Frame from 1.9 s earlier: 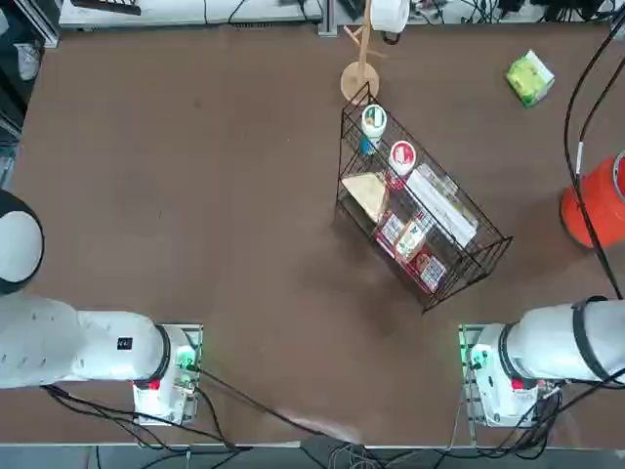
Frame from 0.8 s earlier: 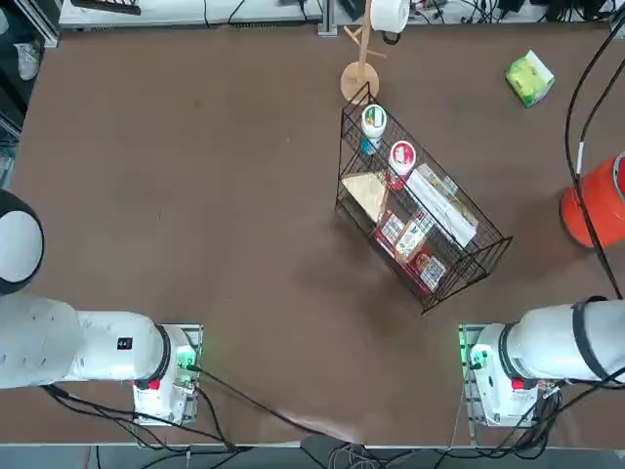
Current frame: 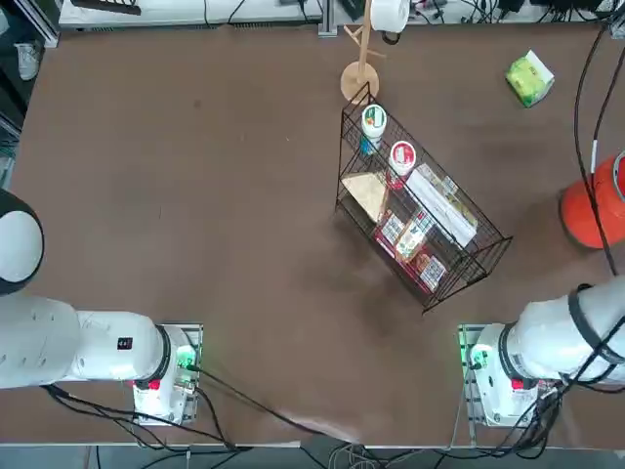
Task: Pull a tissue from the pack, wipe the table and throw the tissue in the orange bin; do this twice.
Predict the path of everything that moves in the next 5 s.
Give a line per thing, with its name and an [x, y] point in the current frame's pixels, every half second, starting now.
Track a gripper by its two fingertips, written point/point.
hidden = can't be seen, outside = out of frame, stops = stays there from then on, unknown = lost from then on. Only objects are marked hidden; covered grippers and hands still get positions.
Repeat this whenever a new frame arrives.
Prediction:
right gripper: outside outside [544, 42]/[567, 37] [541, 48]/[565, 44] [537, 60]/[561, 55] [533, 67]/[557, 61] [532, 68]/[555, 63] [532, 68]/[553, 64] [532, 68]/[544, 65] [528, 68]/[534, 68] [526, 67]/[529, 69]

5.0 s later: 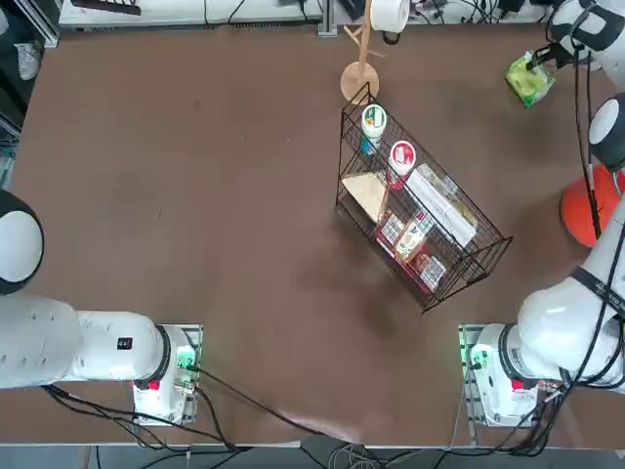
white tissue: [537, 67] [541, 61] [550, 53] [526, 63] [501, 94] [480, 141] [465, 170] [459, 187] [454, 191] [448, 191] [445, 191]
right gripper: [526, 67]/[529, 69] [534, 54]/[537, 56] [550, 36]/[553, 38] [523, 46]/[527, 48] [496, 73]/[500, 75] [473, 116]/[477, 118] [458, 147]/[462, 149] [451, 169]/[455, 171] [446, 176]/[450, 178] [441, 179]/[445, 181] [438, 180]/[442, 182]

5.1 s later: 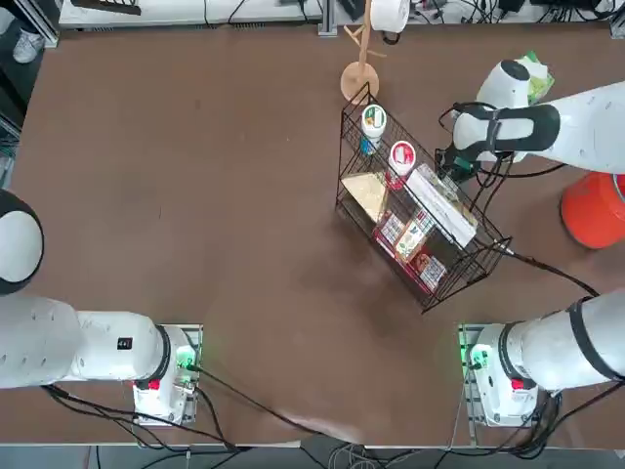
white tissue: [444, 191] [443, 192] [441, 194] [441, 195] [445, 196] [451, 196] [456, 197] [456, 195] [456, 190] stops
right gripper: [437, 180]/[441, 182] [437, 183]/[441, 185] [436, 186]/[440, 188] [437, 189]/[440, 191] [442, 189]/[446, 191] [450, 192]/[454, 194] [456, 194]/[460, 196] [454, 187]/[458, 189] [450, 176]/[454, 178] [447, 175]/[451, 177] [444, 180]/[448, 182]

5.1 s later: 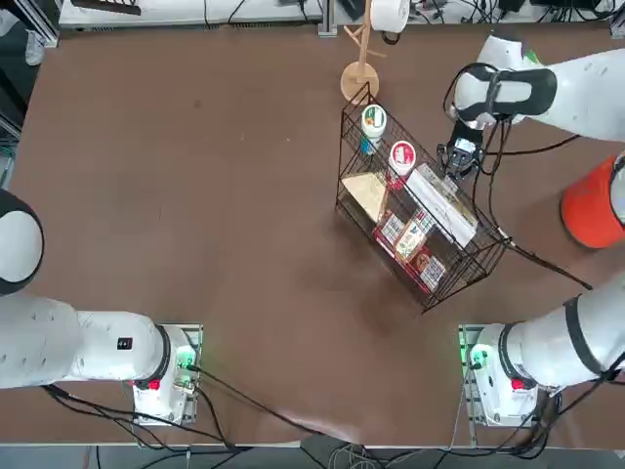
white tissue: [450, 190] [449, 191] [450, 191] [451, 191] [453, 193] [457, 194] [463, 195] [471, 190] [482, 170] [511, 156] [565, 143]
right gripper: [443, 181]/[447, 183] [443, 186]/[447, 188] [447, 188]/[451, 190] [449, 189]/[453, 191] [452, 190]/[456, 192] [456, 191]/[460, 193] [467, 191]/[471, 192] [483, 182]/[487, 184] [499, 161]/[503, 162] [530, 142]/[534, 143] [589, 127]/[593, 128]

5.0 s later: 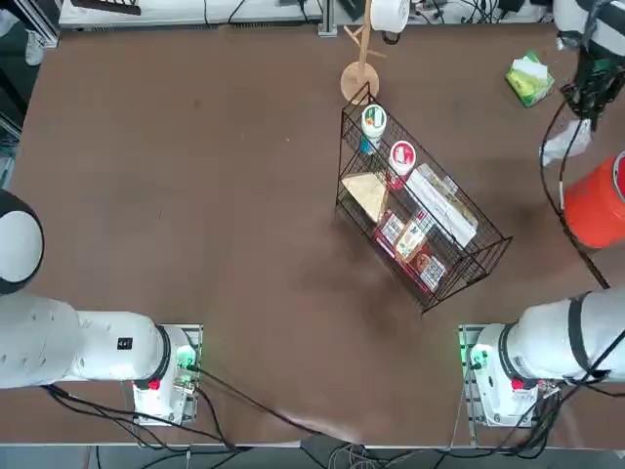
white tissue: [565, 143] [612, 139] [623, 165] [623, 172] hidden hidden hidden hidden hidden hidden hidden
right gripper: [589, 127]/[593, 128] outside outside outside outside outside [609, 105]/[617, 107] [578, 86]/[589, 86] [550, 80]/[560, 78] [527, 78]/[537, 76] [526, 81]/[534, 80]

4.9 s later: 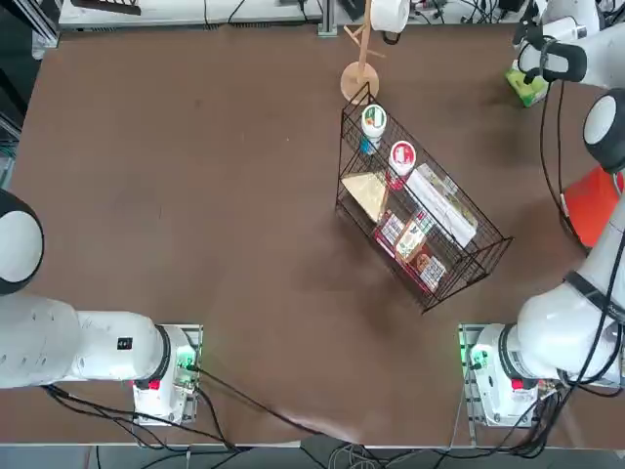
white tissue: [530, 68] [530, 68] [534, 64] [543, 58] [536, 62] [506, 104] [486, 146] [468, 173] [452, 190] [444, 191] [447, 192]
right gripper: [525, 81]/[535, 79] [528, 81]/[531, 81] [534, 71]/[537, 72] [544, 53]/[547, 54] [533, 59]/[536, 60] [503, 98]/[506, 100] [485, 137]/[489, 139] [465, 162]/[469, 164] [447, 178]/[451, 180] [439, 183]/[443, 185] [445, 186]/[449, 188]

